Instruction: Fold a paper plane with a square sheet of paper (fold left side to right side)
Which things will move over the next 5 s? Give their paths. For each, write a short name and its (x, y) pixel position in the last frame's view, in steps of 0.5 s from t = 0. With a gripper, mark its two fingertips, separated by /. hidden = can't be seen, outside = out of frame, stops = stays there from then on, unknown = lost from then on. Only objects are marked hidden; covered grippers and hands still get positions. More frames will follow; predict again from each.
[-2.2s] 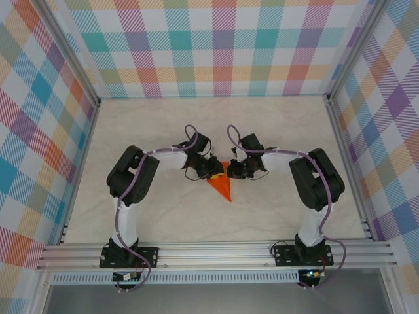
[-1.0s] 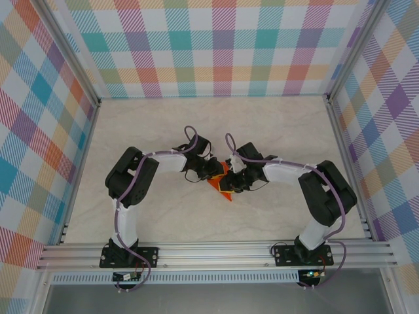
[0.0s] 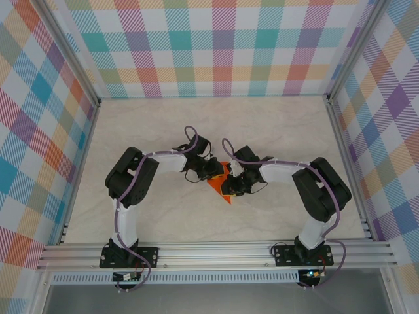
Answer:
robot's right gripper: (222, 194)/(225, 195) (223, 195)/(226, 196) (226, 198)/(228, 198) (228, 200)/(229, 200) (226, 198)/(228, 198) (226, 203)/(228, 203) (227, 204)/(229, 204) (231, 209)/(232, 209) (226, 197)/(227, 198) (231, 203)/(232, 203) (231, 203)/(232, 204)

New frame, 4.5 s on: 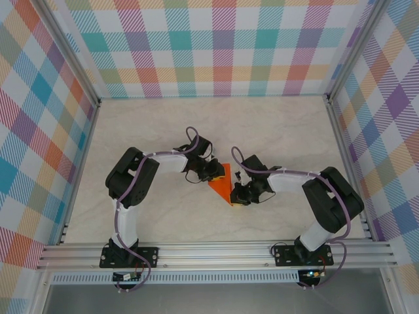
robot's left gripper: (221, 177)/(224, 176) (218, 169)/(223, 167) (223, 189)/(225, 188) (230, 190)/(231, 190) (229, 190)/(230, 190) (228, 186)/(229, 186) (223, 169)/(225, 169) (220, 158)/(221, 157) (207, 146)/(211, 144) (206, 170)/(211, 167) (218, 170)/(223, 168)
robot's right gripper: (231, 203)/(232, 203) (232, 203)/(232, 204) (232, 203)/(232, 203) (232, 203)/(232, 203) (232, 203)/(232, 203) (232, 204)/(233, 204) (232, 204)/(233, 204) (232, 204)/(233, 204) (228, 200)/(235, 201) (235, 176)/(255, 178) (241, 181)/(262, 184)

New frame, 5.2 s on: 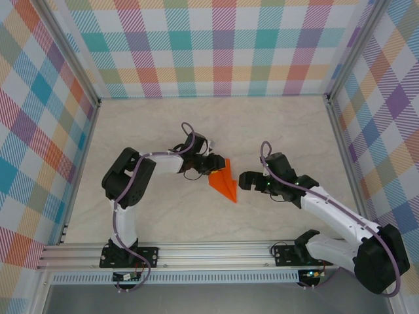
orange paper plane: (223, 179) (223, 179) (223, 179) (223, 179) (223, 177) (225, 163) (229, 139) (231, 137) (230, 145) (231, 148) (228, 152)
robot's left gripper: (221, 169)/(226, 167) (219, 170)/(225, 168) (214, 174)/(223, 170) (219, 172)/(225, 169) (223, 168)/(225, 167) (225, 149)/(225, 149) (227, 126)/(227, 126) (229, 125)/(229, 125) (228, 132)/(228, 132) (224, 136)/(228, 134) (180, 141)/(195, 140)
robot's right gripper: (242, 181)/(262, 183) (243, 181)/(264, 184) (241, 183)/(262, 185) (241, 183)/(262, 186) (243, 180)/(260, 186) (249, 170)/(255, 181) (239, 159)/(240, 165) (233, 157)/(234, 162) (235, 161)/(235, 162) (236, 166)/(236, 166) (237, 166)/(238, 166)

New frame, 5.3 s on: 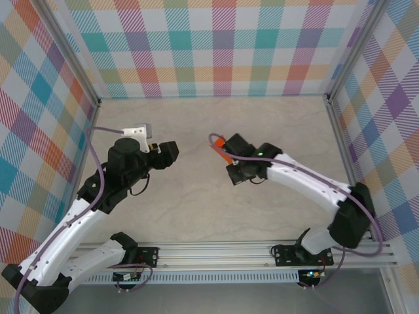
orange paper plane: (227, 155) (234, 169) (234, 175) (235, 176) (236, 178) (236, 179) (233, 182) (233, 185) stops
robot's left gripper: (158, 145)/(175, 144) (134, 149)/(154, 144) (133, 149)/(154, 144) (145, 151)/(167, 146) (197, 171)/(211, 165) (225, 171)/(232, 168) (223, 174)/(223, 174) (224, 175)/(224, 175) (225, 174)/(225, 174) (225, 173)/(225, 173) (216, 173)/(223, 171)
robot's right gripper: (237, 172)/(238, 172) (244, 175)/(244, 174) (241, 189)/(244, 183) (215, 201)/(233, 184) (244, 177)/(264, 179) (252, 176)/(266, 183) (247, 176)/(259, 182) (240, 163)/(247, 168) (238, 168)/(245, 173) (235, 171)/(240, 175) (238, 175)/(238, 175)

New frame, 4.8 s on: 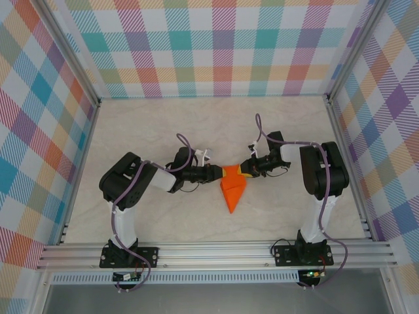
orange paper plane: (233, 185) (233, 188) (232, 188) (231, 188) (231, 189) (231, 189) (230, 189) (230, 190) (224, 187) (218, 184) (215, 181)
robot's left gripper: (223, 175)/(225, 174) (205, 161)/(217, 162) (229, 195)/(242, 203) (231, 198)/(241, 206) (229, 198)/(237, 205) (228, 199)/(233, 203) (229, 200)/(232, 203) (226, 201)/(227, 202) (222, 196)/(222, 196) (220, 197)/(220, 197) (219, 193)/(219, 193)
robot's right gripper: (237, 173)/(238, 174) (239, 177)/(239, 177) (238, 177)/(238, 177) (238, 178)/(238, 178) (238, 178)/(238, 178) (238, 179)/(238, 179) (237, 178)/(240, 180) (252, 163)/(261, 169) (262, 176)/(272, 182) (245, 185)/(254, 190) (226, 181)/(234, 185)

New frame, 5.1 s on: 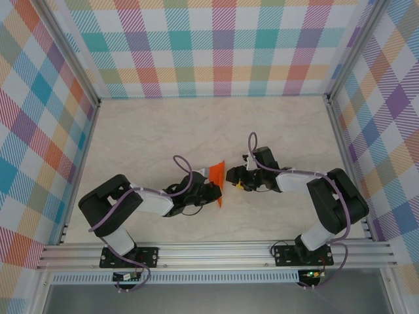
robot's left gripper: (221, 191)/(221, 191) (221, 190)/(221, 190) (220, 191)/(220, 191) (220, 191)/(220, 191) (219, 192)/(221, 190) (214, 187)/(218, 185) (206, 179)/(209, 176) (212, 180)/(214, 178) (213, 178)/(215, 175) stops
robot's right gripper: (225, 179)/(232, 183) (222, 178)/(228, 182) (219, 178)/(225, 182) stops

